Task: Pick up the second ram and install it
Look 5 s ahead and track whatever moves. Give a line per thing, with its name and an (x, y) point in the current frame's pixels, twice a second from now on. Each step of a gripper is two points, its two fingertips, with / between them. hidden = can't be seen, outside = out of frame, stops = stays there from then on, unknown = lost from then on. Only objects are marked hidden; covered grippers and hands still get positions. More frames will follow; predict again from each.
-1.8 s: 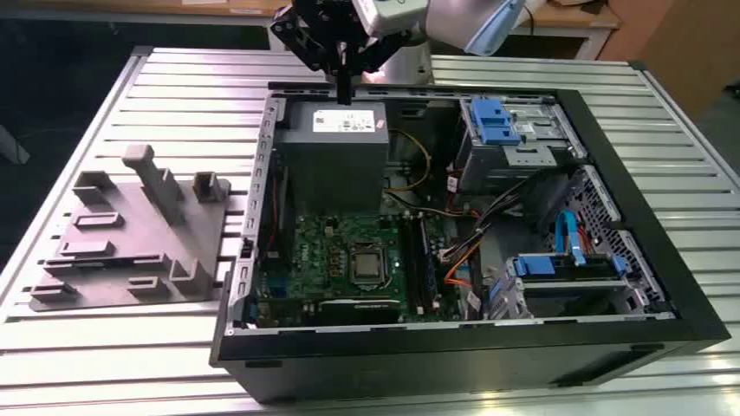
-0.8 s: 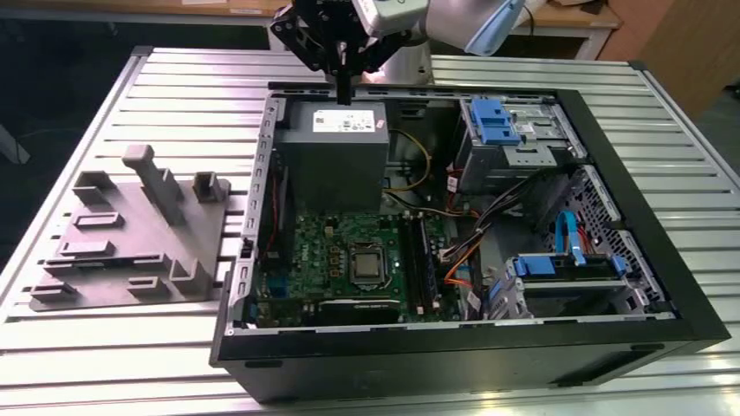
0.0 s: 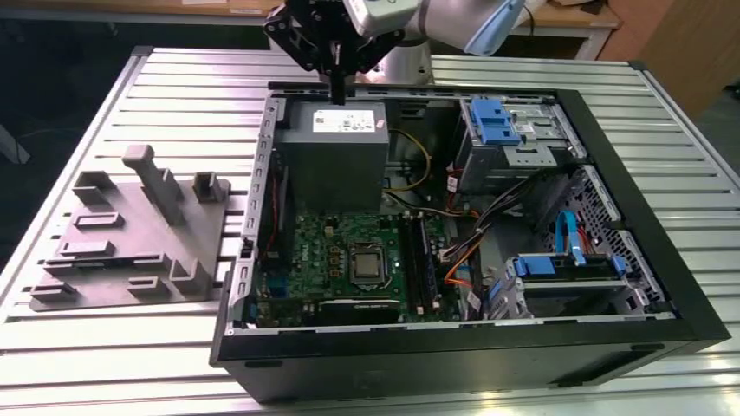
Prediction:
gripper: (339, 101)/(339, 101) (332, 101)/(331, 101) (324, 101)/(324, 101) (316, 101)/(316, 101) (305, 101)/(305, 101) (295, 101)/(295, 101) (286, 101)/(286, 101) (276, 101)/(276, 101) (265, 101)/(265, 101) (256, 101)/(256, 101) (247, 101)/(247, 101)

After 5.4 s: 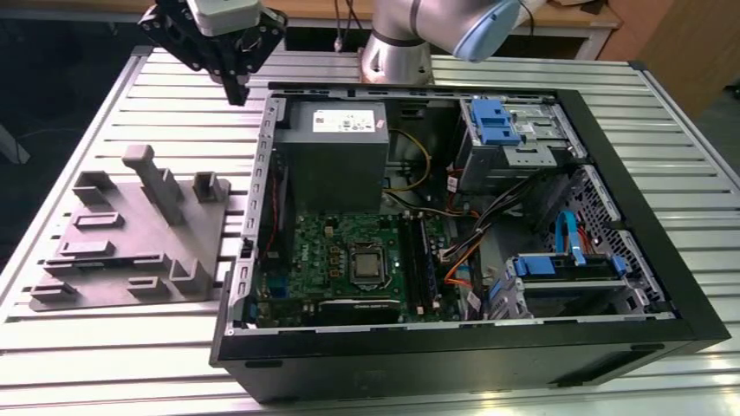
gripper: (240, 101)/(240, 101) (233, 101)/(232, 101) (223, 101)/(223, 101) (213, 101)/(213, 101) (205, 101)/(204, 101) (195, 101)/(195, 101) (187, 101)/(187, 101) (180, 101)/(179, 101) (173, 101)/(173, 101) (167, 100)/(167, 100) (159, 100)/(159, 100)

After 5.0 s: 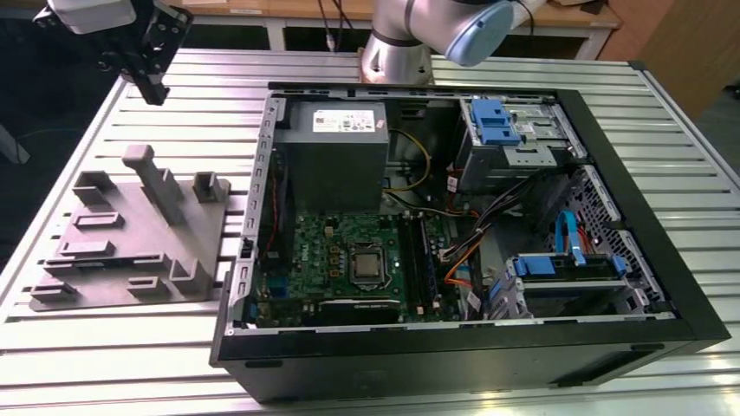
gripper: (159, 100)/(159, 100) (150, 100)/(150, 100) (139, 101)/(139, 101) (128, 101)/(128, 101) (117, 101)/(117, 101) (105, 101)/(105, 101) (94, 102)/(94, 102) (87, 106)/(87, 106) (82, 110)/(81, 110) (76, 113)/(76, 113) (70, 116)/(70, 116)

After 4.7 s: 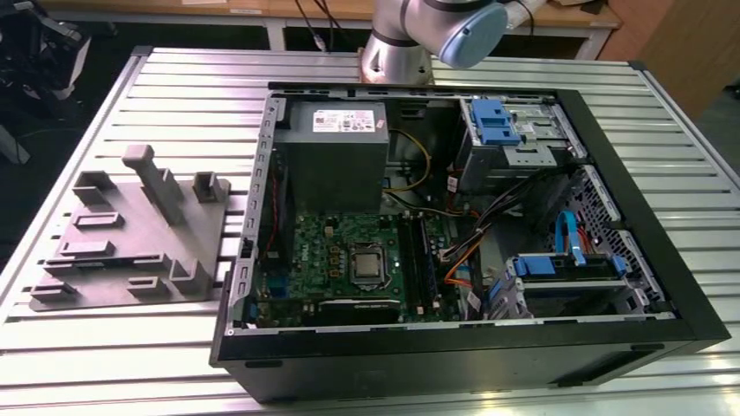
gripper: (74, 114)/(73, 114) (68, 118)/(67, 118) (65, 123)/(65, 123) (65, 130)/(65, 130) (65, 137)/(65, 137) (65, 147)/(65, 147) (66, 157)/(65, 157) (67, 165)/(67, 165) (70, 172)/(70, 172) (72, 178)/(72, 178) (74, 184)/(74, 184)

